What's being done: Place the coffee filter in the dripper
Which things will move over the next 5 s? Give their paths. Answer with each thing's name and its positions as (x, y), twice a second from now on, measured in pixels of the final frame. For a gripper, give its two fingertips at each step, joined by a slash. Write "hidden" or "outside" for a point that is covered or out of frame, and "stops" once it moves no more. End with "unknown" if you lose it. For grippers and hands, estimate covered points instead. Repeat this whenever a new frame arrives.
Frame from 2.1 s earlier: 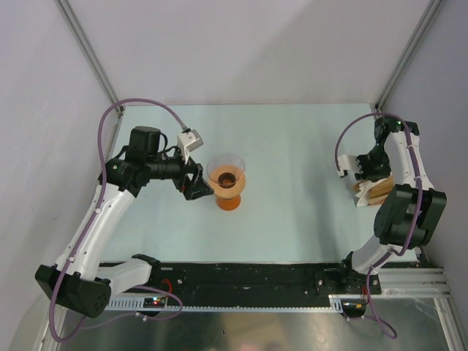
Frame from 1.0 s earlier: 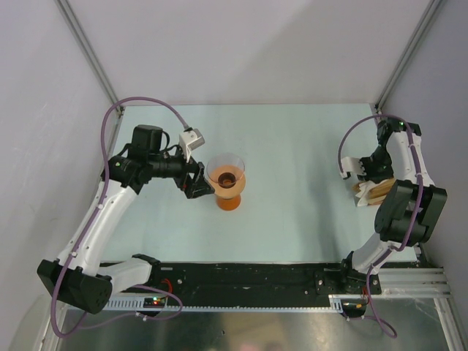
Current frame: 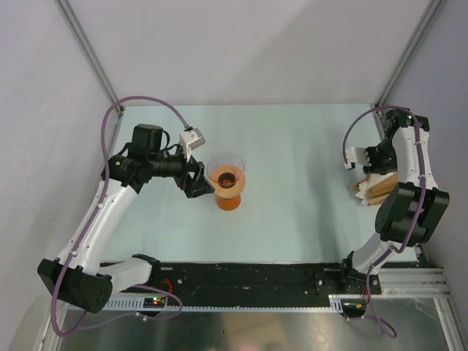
white paper coffee filter: (380, 180) (380, 179) (382, 177) (385, 174) (387, 171) (386, 172) (385, 171) hidden (328, 126) (300, 128) (277, 138)
robot's left gripper: (203, 171)/(214, 189) (204, 170)/(215, 188) (204, 170)/(215, 187) (204, 169)/(215, 187) (204, 169)/(215, 187) (204, 169)/(215, 187) (204, 169)/(215, 187) (200, 164)/(212, 183) (192, 134)/(208, 157) (236, 118)/(245, 150) (261, 124)/(270, 151)
robot's right gripper: (382, 174)/(381, 168) (386, 175)/(385, 172) (391, 169)/(391, 167) (394, 168)/(394, 168) (395, 159)/(395, 159) (391, 164)/(389, 158) (387, 161)/(387, 161) (387, 139)/(387, 139) (338, 126)/(338, 126) (313, 123)/(313, 123) (293, 134)/(293, 134)

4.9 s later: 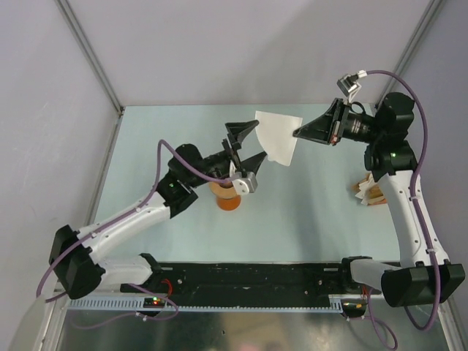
white paper coffee filter: (278, 136) (277, 137) (279, 134) (272, 136) (269, 151) (267, 161) (270, 168) (274, 179) (267, 185) (264, 187) (262, 189)
robot's left gripper: (259, 123)/(267, 151) (262, 128)/(267, 138) (265, 128)/(265, 128) (262, 142)/(262, 142) (260, 159)/(260, 159) (263, 164)/(263, 164) (257, 168)/(258, 176) (225, 134)/(238, 162) (249, 164)/(249, 167) (251, 171)/(250, 176) (253, 173)/(252, 176)
robot's right gripper: (295, 132)/(295, 132) (289, 139)/(289, 139) (314, 114)/(318, 111) (293, 143)/(303, 115) (274, 155)/(276, 138) (264, 155)/(264, 155) (266, 154)/(266, 154) (273, 168)/(273, 168) (266, 174)/(266, 174) (262, 176)/(262, 176) (259, 179)/(259, 179)

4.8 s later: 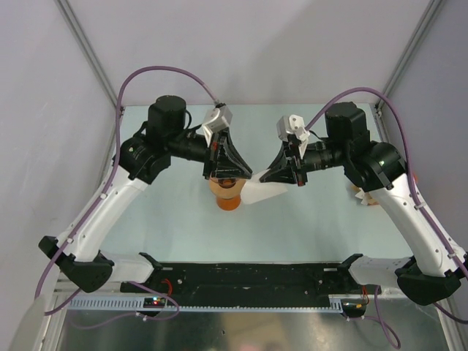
white paper coffee filter: (262, 189) (262, 189) (261, 190) (259, 189) (258, 185) (259, 187) (258, 185) (256, 180) (257, 181) stops

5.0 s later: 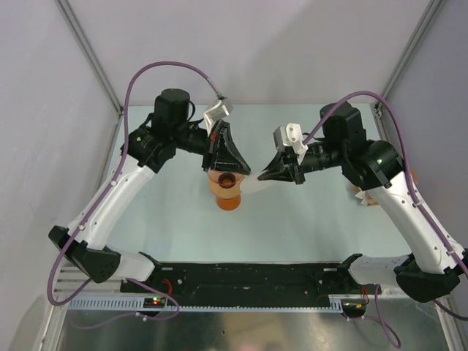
robot's left gripper: (250, 171)/(250, 171) (251, 172)/(251, 172) (251, 171)/(250, 171) (229, 153)/(230, 171) (241, 174)/(240, 180) (245, 176)/(242, 183) (244, 177)/(243, 181) stops

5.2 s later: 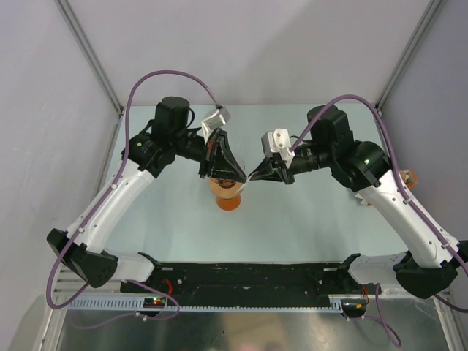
robot's left gripper: (246, 180)/(246, 180) (246, 180)/(246, 180) (248, 175)/(248, 175) (245, 162)/(247, 172) (233, 152)/(236, 169) (242, 163)/(243, 177) stops

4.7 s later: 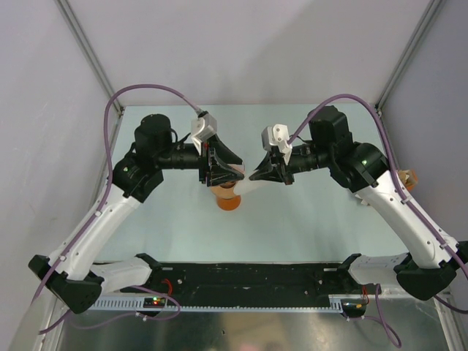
white paper coffee filter: (250, 184) (252, 184) (253, 183) (253, 182) (254, 182) (254, 181) (256, 180) (255, 173) (253, 166) (251, 161) (250, 157)
robot's left gripper: (243, 162)/(245, 176) (244, 163)/(246, 176) (245, 166)/(246, 174) (245, 166)/(247, 174) (246, 166)/(247, 175) (245, 167)/(247, 177) (245, 166)/(246, 178) (250, 159)/(251, 173) (251, 157)/(253, 172) (255, 155)/(255, 164) (256, 158)/(256, 158)
robot's right gripper: (249, 177)/(249, 177) (250, 176)/(250, 176) (251, 175)/(251, 175) (251, 176)/(251, 176) (252, 175)/(252, 175) (253, 172)/(253, 172) (253, 171)/(253, 171) (250, 163)/(250, 163) (255, 152)/(255, 152) (254, 154)/(254, 154) (256, 164)/(255, 145)

